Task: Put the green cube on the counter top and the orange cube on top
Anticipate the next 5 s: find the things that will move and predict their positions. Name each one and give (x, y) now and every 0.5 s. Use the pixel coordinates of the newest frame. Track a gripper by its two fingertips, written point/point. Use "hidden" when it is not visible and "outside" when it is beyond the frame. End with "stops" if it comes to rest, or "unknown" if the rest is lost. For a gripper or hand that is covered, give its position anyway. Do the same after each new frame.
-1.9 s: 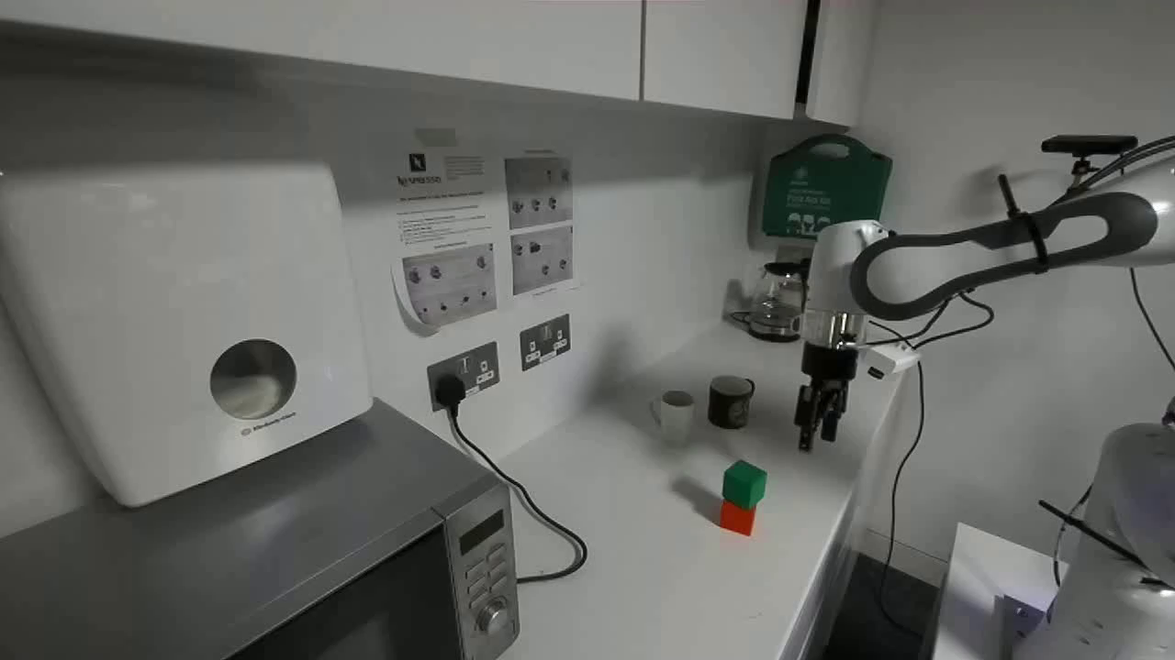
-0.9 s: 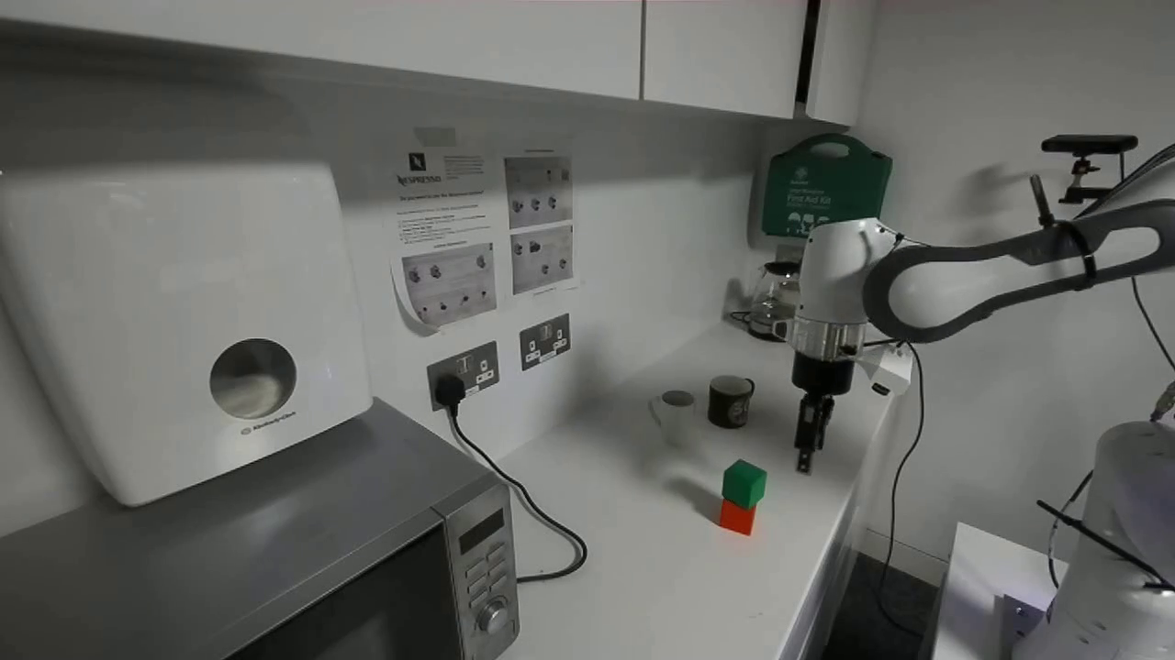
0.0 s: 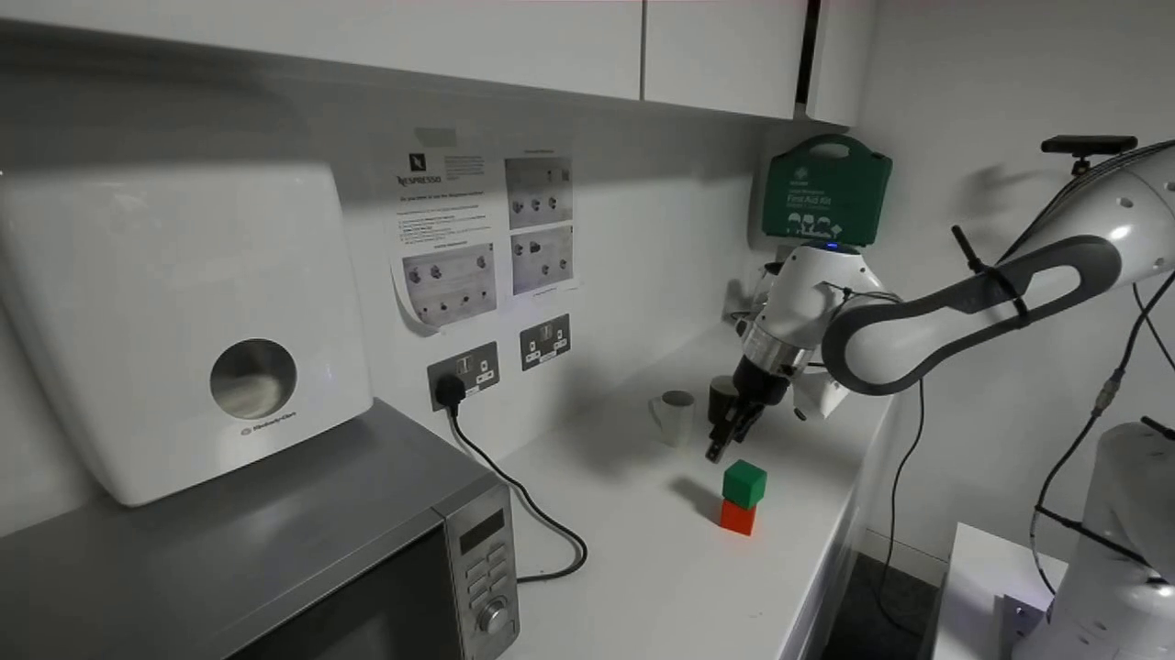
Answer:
green cube: (744, 484) (744, 484) (744, 484) (744, 484) (744, 484) (745, 484) (745, 484) (746, 482) (748, 478) (758, 474) (767, 470)
gripper: (734, 439)/(711, 458) (740, 434)/(713, 453) (764, 453)/(733, 471) (770, 466)/(739, 485) (765, 456)/(740, 479) (757, 464)/(733, 489) (753, 465)/(729, 489) (748, 472)/(733, 487) (748, 469)/(733, 483) (756, 444)/(739, 454) (769, 458)/(752, 468)

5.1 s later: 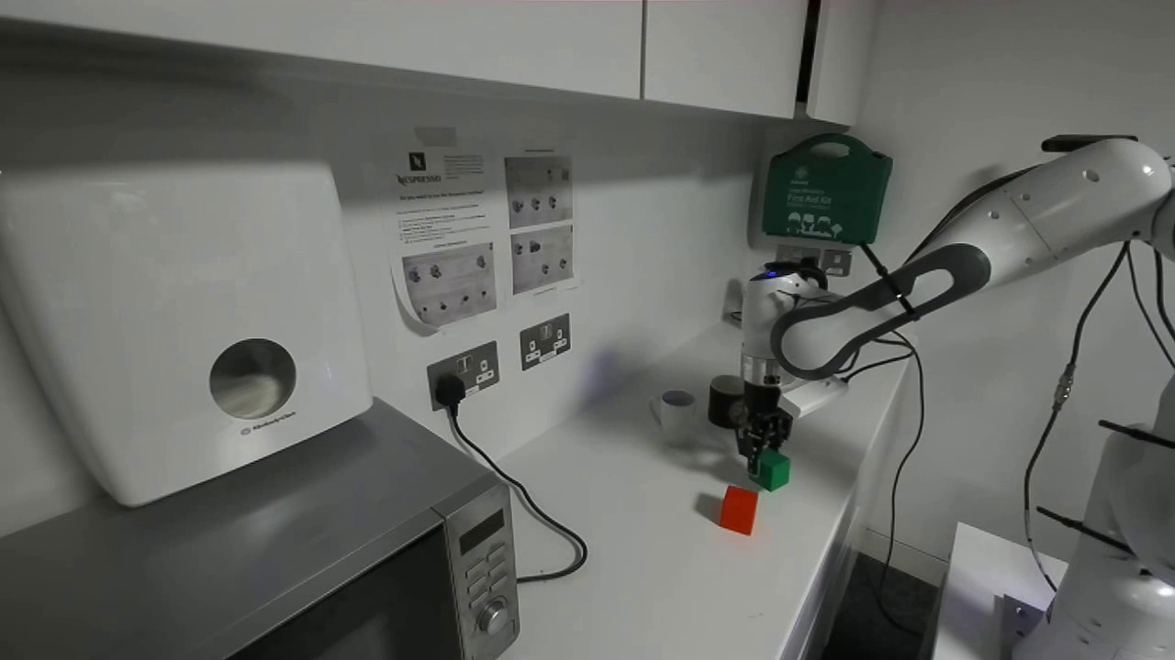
gripper: (773, 463)/(755, 473) (773, 467)/(755, 477) (768, 469)/(751, 478) (776, 463)/(745, 480) (775, 455)/(746, 473) (793, 438)/(767, 459) (787, 447)/(771, 475) (775, 466)/(765, 499) (751, 471)/(740, 503) (739, 467)/(726, 497) (739, 471)/(724, 500)

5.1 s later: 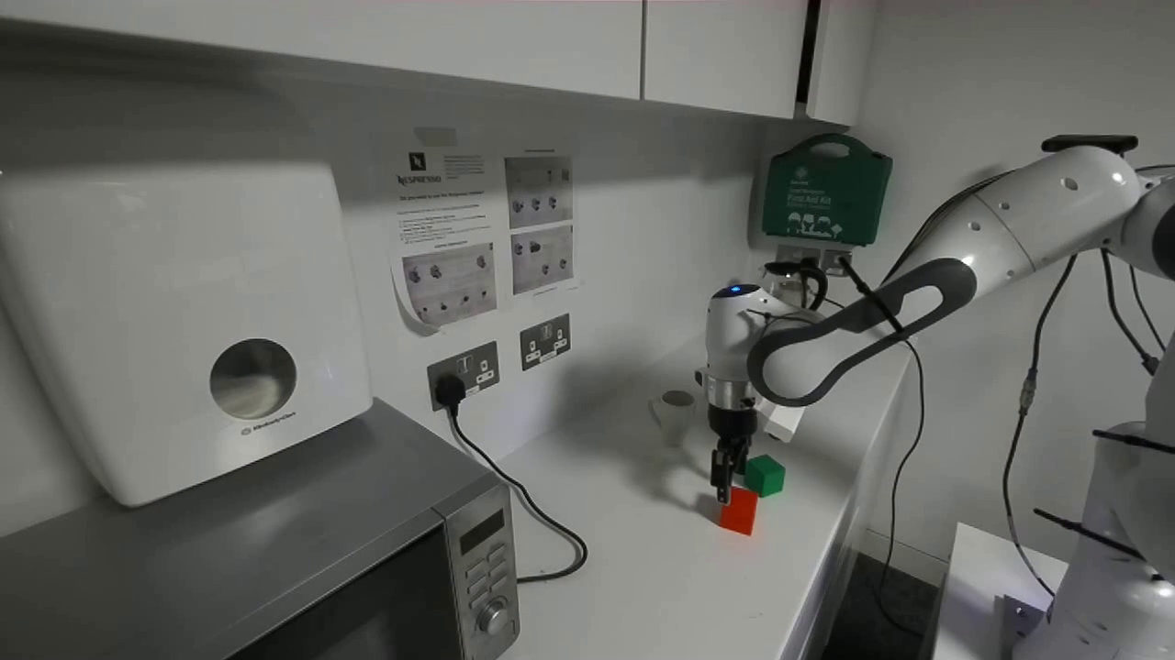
gripper: (739, 473)/(724, 501) (739, 476)/(723, 503) (740, 477)/(724, 505) (740, 475)/(724, 503) (754, 476)/(741, 505) (764, 477)/(758, 508) (761, 485)/(756, 514) (760, 489)/(755, 517) (754, 483)/(751, 512) (748, 484)/(745, 513) (743, 488)/(740, 517)

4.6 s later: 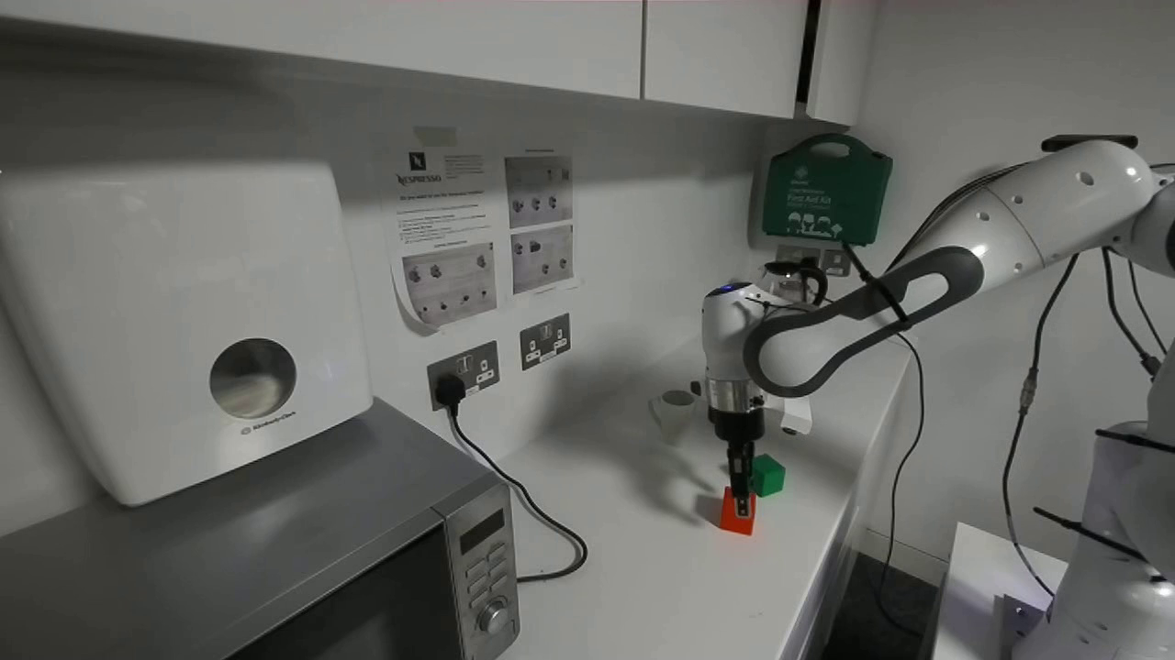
orange cube: (738, 510) (737, 510) (737, 510) (737, 509) (738, 508) (755, 501) (770, 482) (759, 457) (755, 447) (762, 451) (766, 452)
gripper: (747, 485)/(743, 514) (742, 487)/(739, 517) (736, 484)/(733, 512) (735, 489)/(731, 517) (735, 501)/(733, 518) (749, 499)/(745, 515) (774, 477)/(765, 490) (757, 449)/(741, 456) (760, 444)/(739, 447) (769, 449)/(746, 450) (774, 449)/(750, 451)

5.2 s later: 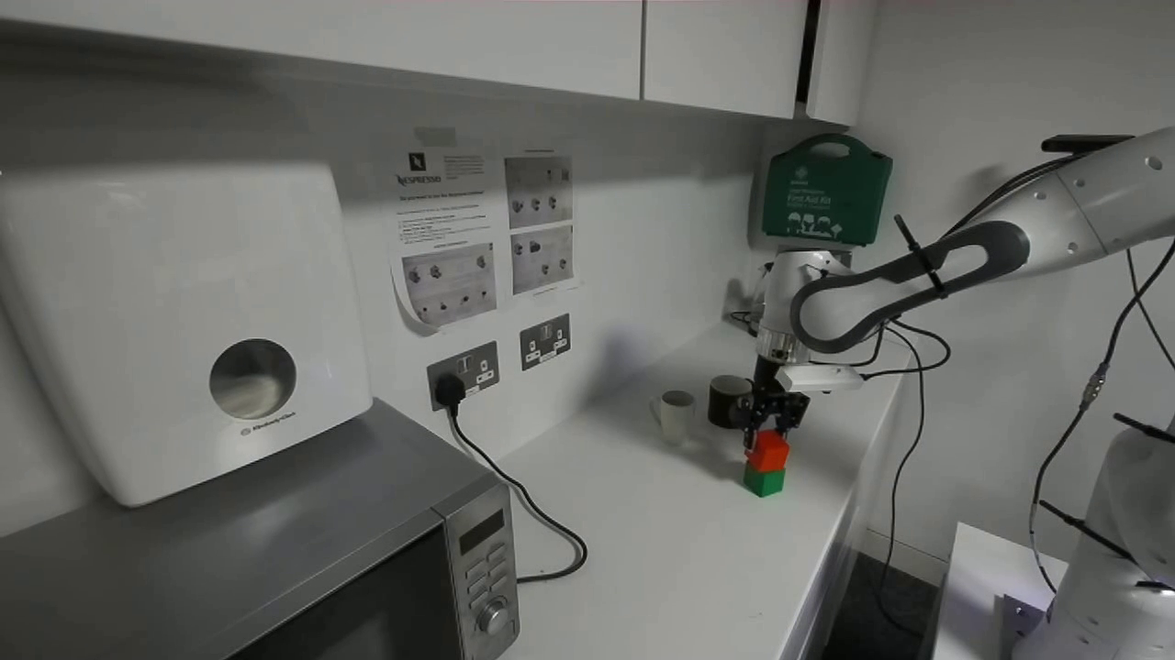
gripper: (775, 448)/(751, 450) (777, 449)/(753, 452) (780, 454)/(755, 457) (781, 452)/(757, 456) (782, 451)/(758, 456) (780, 451)/(757, 455) (779, 451)/(756, 456) (777, 450)/(752, 455) (784, 446)/(745, 454) (786, 428)/(746, 434) (848, 385)/(815, 396)

